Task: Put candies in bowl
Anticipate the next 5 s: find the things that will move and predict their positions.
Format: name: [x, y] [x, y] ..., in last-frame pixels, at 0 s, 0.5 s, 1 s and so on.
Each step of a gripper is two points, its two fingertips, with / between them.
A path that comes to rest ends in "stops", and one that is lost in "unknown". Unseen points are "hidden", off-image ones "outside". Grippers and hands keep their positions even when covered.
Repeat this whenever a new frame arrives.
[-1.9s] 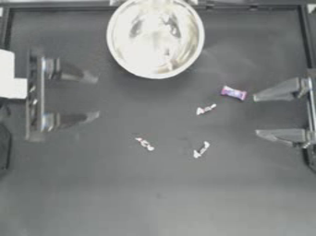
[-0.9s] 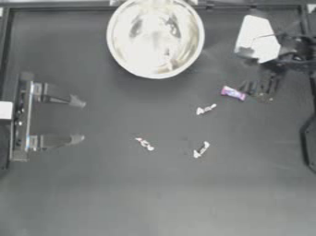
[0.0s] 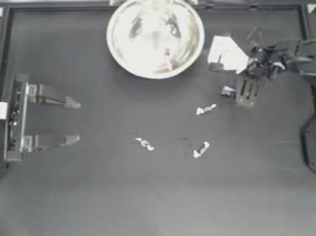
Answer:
purple wrapped candy: [234, 93] [234, 93] [233, 92] [229, 80] [216, 52] [180, 29] [158, 24] [166, 46] [168, 51] stops
right gripper: [236, 80]/[230, 98] [235, 82]/[230, 99] [234, 85]/[230, 97] [230, 76]/[227, 83] [218, 48]/[215, 55] [181, 26]/[178, 33] [160, 23]/[158, 30] [163, 16]/[154, 37] [178, 28]/[168, 54] [214, 55]/[208, 86] [242, 79]/[241, 112]

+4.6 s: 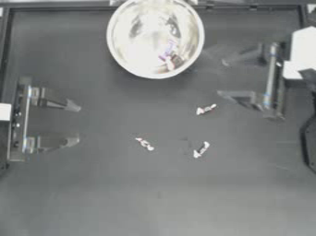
white and red twist-wrapped candy: [145, 144] [145, 144] [145, 144] [145, 144] [145, 144] [145, 144] [145, 144] [147, 141] [148, 141] [155, 108] [152, 49]
left gripper: [80, 109]/[79, 140] [82, 101]/[83, 130] [109, 106]/[109, 134] [134, 111]/[132, 136] [143, 119]/[140, 143] [147, 128]/[142, 150] [148, 132]/[143, 152] [149, 137]/[146, 144] [149, 138]/[147, 143] [155, 105]/[154, 111] [151, 46]/[152, 52]
right gripper: [222, 62]/[218, 93] [247, 84]/[247, 116] [255, 89]/[256, 121] [259, 89]/[259, 121] [260, 88]/[260, 121] [260, 88]/[260, 120] [260, 87]/[260, 119] stops

